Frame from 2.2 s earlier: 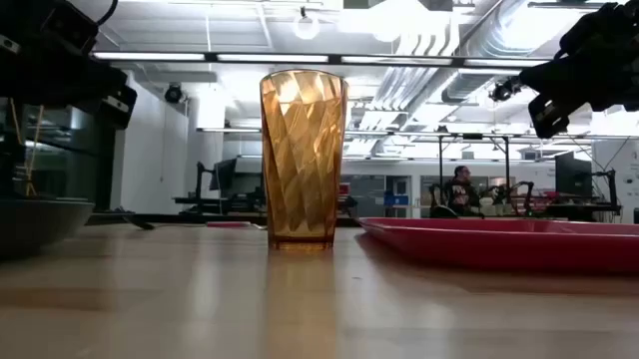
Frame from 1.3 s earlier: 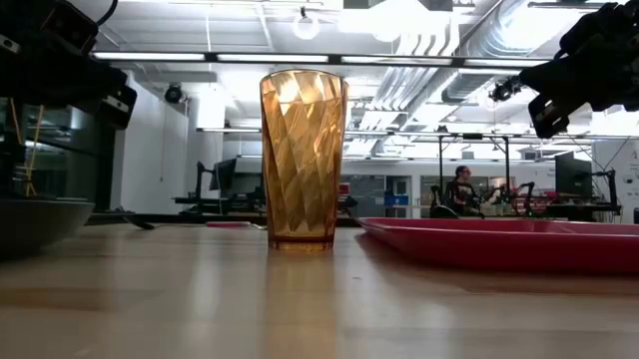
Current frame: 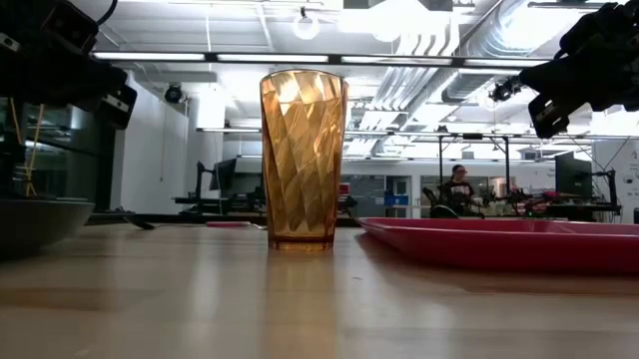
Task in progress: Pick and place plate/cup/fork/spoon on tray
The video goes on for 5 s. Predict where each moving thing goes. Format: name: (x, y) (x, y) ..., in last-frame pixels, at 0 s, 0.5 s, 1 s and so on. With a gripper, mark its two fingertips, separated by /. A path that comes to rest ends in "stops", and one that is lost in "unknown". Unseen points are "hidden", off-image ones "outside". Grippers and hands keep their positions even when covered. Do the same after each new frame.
metal spoon: (164, 224) (164, 224) (164, 224) (164, 224) (164, 224) (164, 223) (163, 218) (233, 202) (320, 183) (407, 163) (442, 201)
robot's left gripper: (123, 76)/(123, 76) (164, 11)/(164, 10) (210, 75)/(220, 66) (168, 178)/(192, 179) (162, 215)/(184, 218) (148, 232)/(169, 234) (168, 227)/(169, 227) (185, 159)/(185, 159) (323, 78)/(323, 78) (423, 140)/(423, 140) (447, 199)/(447, 199)

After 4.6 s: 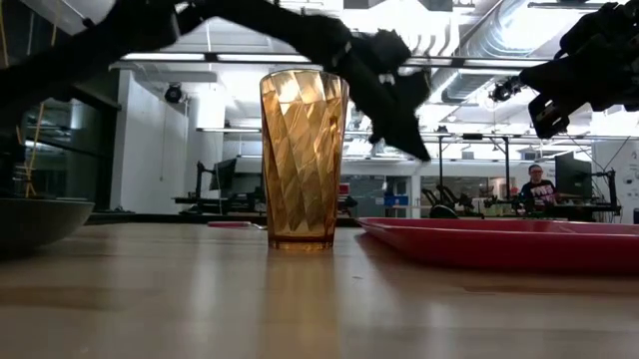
metal spoon: (424, 160) (444, 207) (448, 222) hidden hidden hidden hidden hidden hidden hidden hidden
robot's left gripper: (427, 163)/(427, 163) (444, 207)/(444, 207) (446, 215)/(446, 215) (440, 208)/(447, 211) (402, 109)/(412, 102) (380, 16)/outside (301, 7)/outside outside outside stops
robot's right gripper: (527, 97)/(527, 97) (527, 97)/(527, 97) (527, 97)/(527, 97) (527, 97)/(527, 97) (527, 97)/(526, 97) (527, 97)/(527, 97) (512, 60)/(512, 60) (479, 15)/(479, 15) (364, 32)/(364, 36) (306, 80)/(329, 107) (322, 134)/(347, 146)

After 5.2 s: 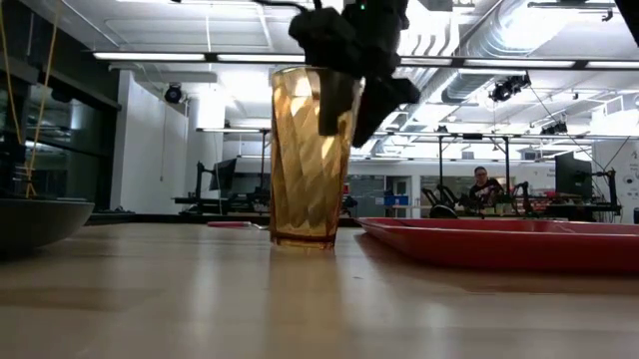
amber plastic cup: (310, 157) (316, 110) (385, 88) (490, 84) (492, 108) (491, 122) (494, 126) stops
robot's left gripper: outside outside outside outside outside outside outside outside outside (269, 55)/(278, 40) (271, 197)/(285, 194)
robot's right gripper: (333, 158)/(359, 169) (347, 161)/(351, 163) (458, 51)/(458, 51) (490, 105)/(490, 106) (496, 127)/(496, 127) (494, 135)/(494, 135) (494, 133)/(495, 135) (482, 81)/(487, 97) (531, 28)/(530, 48) (538, 83)/(555, 108) (503, 76)/(518, 101)

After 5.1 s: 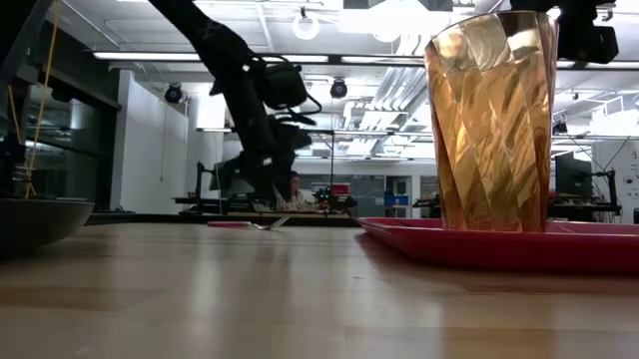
robot's left gripper: (276, 204)/(289, 202) (275, 209)/(287, 212) (275, 223)/(285, 225) (271, 220)/(281, 225) (280, 217)/(281, 218) (291, 173)/(292, 173) (283, 200)/(297, 194) (271, 209)/(282, 206) (271, 220)/(279, 219) (268, 231)/(275, 231) (270, 230)/(271, 230)
robot's right gripper: (501, 70)/(515, 97) (485, 58)/(500, 87) (480, 53)/(495, 82) (478, 51)/(493, 80) (477, 50)/(493, 80) (477, 49)/(491, 79) (474, 44)/(489, 75) (468, 33)/(482, 66) (463, 31)/(478, 64) stops

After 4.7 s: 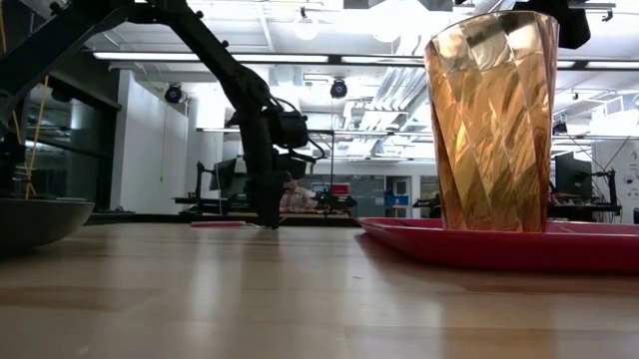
red-handled fork: (239, 223) (245, 213) (246, 214) (299, 139) (329, 85) (351, 38) (364, 10) (377, 9) (393, 8) hidden (447, 181)
robot's left gripper: (268, 231)/(273, 232) (274, 222)/(274, 222) (278, 212)/(278, 212) (328, 131)/(328, 130) outside outside outside outside outside outside outside
robot's right gripper: (460, 27)/(475, 60) (461, 27)/(475, 60) (460, 27)/(474, 60) (451, 16)/(464, 50) outside/(416, 16) (369, 26)/(378, 50) (355, 26)/(361, 48) (369, 29)/(370, 32) (447, 61)/(447, 61) (501, 173)/(501, 173) (460, 200)/(460, 200)

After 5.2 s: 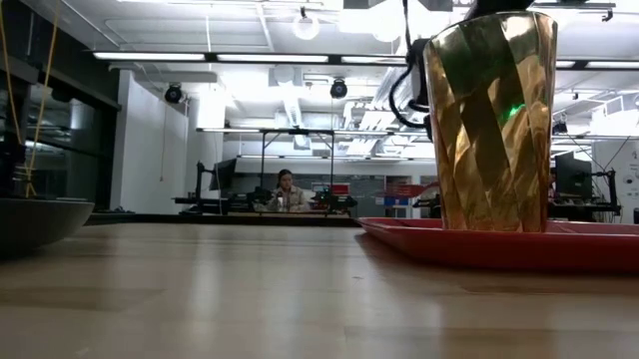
red-handled fork: (439, 186) (461, 189) (463, 202) (464, 214) (444, 220) (446, 225) (447, 226) hidden hidden hidden hidden
robot's right gripper: (472, 198)/(472, 198) (499, 205)/(498, 204) (491, 233)/(491, 233) (492, 237)/(490, 235) (484, 228)/(484, 228) (491, 236)/(489, 233) (494, 242)/(490, 234) (502, 250)/(493, 236) (509, 255)/(495, 237) (512, 256)/(497, 238) (502, 252)/(488, 235)

